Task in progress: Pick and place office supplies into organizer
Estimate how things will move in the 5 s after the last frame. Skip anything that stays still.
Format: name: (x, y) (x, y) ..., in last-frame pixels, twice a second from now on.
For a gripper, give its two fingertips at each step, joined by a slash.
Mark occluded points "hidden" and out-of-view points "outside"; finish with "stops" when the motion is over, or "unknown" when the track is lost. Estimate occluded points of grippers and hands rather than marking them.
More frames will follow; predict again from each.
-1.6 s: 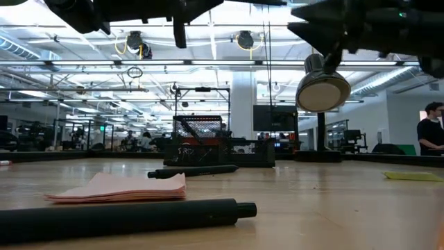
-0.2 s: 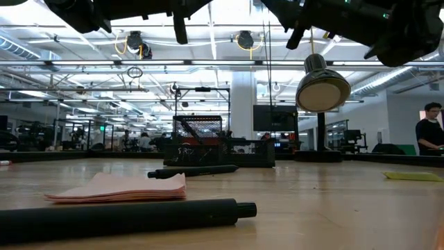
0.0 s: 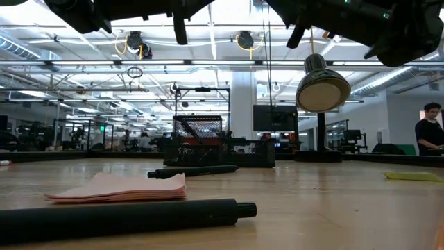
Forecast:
black pen: hidden hidden (239, 1) (234, 32) (220, 65) (217, 73) (217, 77) (216, 89) (214, 102) (213, 116) (210, 125)
robot's left gripper: outside outside (216, 12)/outside (178, 49)/(183, 35) (167, 61)/(173, 50) (142, 56)/(141, 42) (131, 51)/(127, 36) stops
robot's right gripper: outside outside outside (249, 23)/(250, 25) (228, 47)/(229, 48) (225, 57)/(226, 58) (222, 55)/(223, 55) (219, 65)/(220, 66) (213, 88)/(214, 89) (204, 106)/(205, 106) (203, 97)/(207, 98)

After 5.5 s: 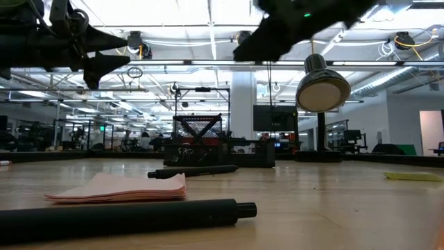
yellow sticky notes: (413, 176) (413, 176) (413, 176) (413, 176) (413, 176) (412, 176) (403, 173) (373, 152) (312, 120) (255, 110) (222, 107)
robot's left gripper: (132, 58)/(128, 43) (132, 58)/(128, 43) (132, 58)/(128, 43) (132, 59)/(128, 43) (132, 58)/(128, 40) (132, 57)/(128, 40) (132, 57)/(128, 40) (132, 59)/(128, 42) (132, 63)/(128, 46) (132, 69)/(128, 52) (132, 69)/(128, 53)
robot's right gripper: (232, 53)/(233, 59) (308, 85)/(306, 92) (350, 111)/(347, 118) (393, 148)/(385, 154) (398, 179)/(388, 176) (396, 193)/(389, 190) (388, 184)/(384, 182) (359, 158)/(356, 157) (293, 114)/(292, 116) (232, 109)/(233, 110) (212, 99)/(213, 101)

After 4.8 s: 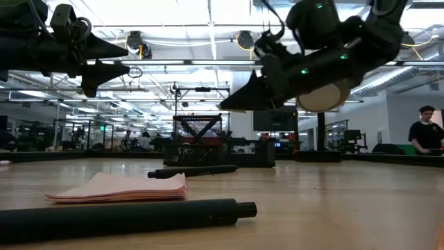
yellow sticky notes: (232, 108) (207, 106) (196, 131) (195, 132) (195, 137) (194, 145) (194, 151) stops
robot's right gripper: (219, 107)/(221, 108) (196, 102)/(198, 103) (183, 128)/(185, 129) (185, 129)/(188, 129) (181, 124)/(186, 123) (201, 93)/(200, 95) (292, 82)/(275, 95) (441, 115)/(390, 123) outside/(406, 151) outside/(415, 202) outside/(437, 246)

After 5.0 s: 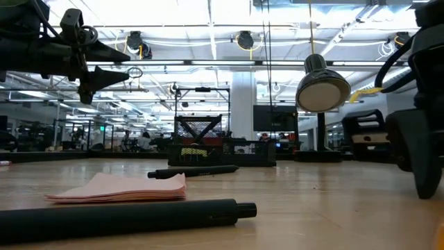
orange pencil: (441, 236) (368, 217) (313, 174) (270, 118) (244, 90) (225, 86) (210, 83) stops
black pen: (125, 219) (125, 219) (110, 206) (104, 201) stops
robot's left gripper: (131, 76)/(131, 59) (131, 76)/(131, 58) (131, 74)/(130, 56) (131, 76)/(130, 58) (130, 82)/(130, 64) (135, 75)/(132, 53) (139, 72)/(136, 42) (158, 95)/(161, 65) (163, 99)/(166, 65) stops
robot's right gripper: outside/(437, 246) (435, 231)/(424, 228) (351, 180)/(345, 179) (320, 140)/(316, 139) (278, 86)/(277, 86) (255, 94)/(255, 93) (249, 93)/(248, 92) stops

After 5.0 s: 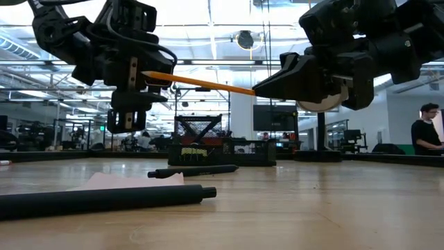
orange pencil: (210, 85) (204, 84) (202, 86) (202, 85) (201, 81) (200, 84) (205, 89) (211, 65) (218, 41) (221, 31) (221, 31)
robot's left gripper: (164, 100)/(168, 68) (173, 83)/(173, 75) (171, 86)/(173, 72) (167, 95)/(170, 67) (170, 84)/(171, 74) (173, 84)/(173, 82) (177, 99)/(177, 97) (201, 87)/(201, 85) (209, 48)/(209, 46) (209, 42)/(208, 41) (209, 43)/(208, 41)
robot's right gripper: (250, 94)/(249, 94) (247, 90)/(246, 89) (246, 92)/(245, 91) (243, 89)/(242, 89) (241, 82)/(240, 82) (242, 85)/(241, 85) (246, 59)/(242, 58) (291, 20)/(286, 30) (276, 25)/(275, 38) (263, 10)/(261, 26) (253, 5)/(251, 21)

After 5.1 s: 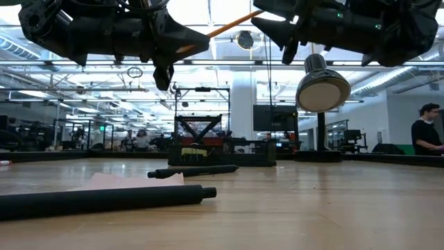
orange pencil: (221, 31) (220, 31) (220, 37) (217, 50) (213, 67) (211, 75) (213, 86) (210, 109) (212, 115) (214, 119) (214, 122)
robot's left gripper: (209, 43)/(208, 40) (209, 44)/(208, 41) (207, 59)/(208, 49) (176, 73)/(181, 59) (159, 78)/(166, 68) (149, 82)/(154, 71) (149, 82)/(154, 71) (150, 81)/(155, 69) (150, 81)/(155, 70) (151, 80)/(155, 68) (151, 79)/(155, 66)
robot's right gripper: (253, 5)/(251, 20) (253, 6)/(252, 9) (253, 7)/(253, 9) (250, 21)/(250, 22) (232, 35)/(232, 36) (223, 42)/(223, 42) (219, 49)/(220, 50) (212, 82)/(213, 83) (208, 71)/(211, 73) (229, 40)/(221, 45) (258, 48)/(248, 55)

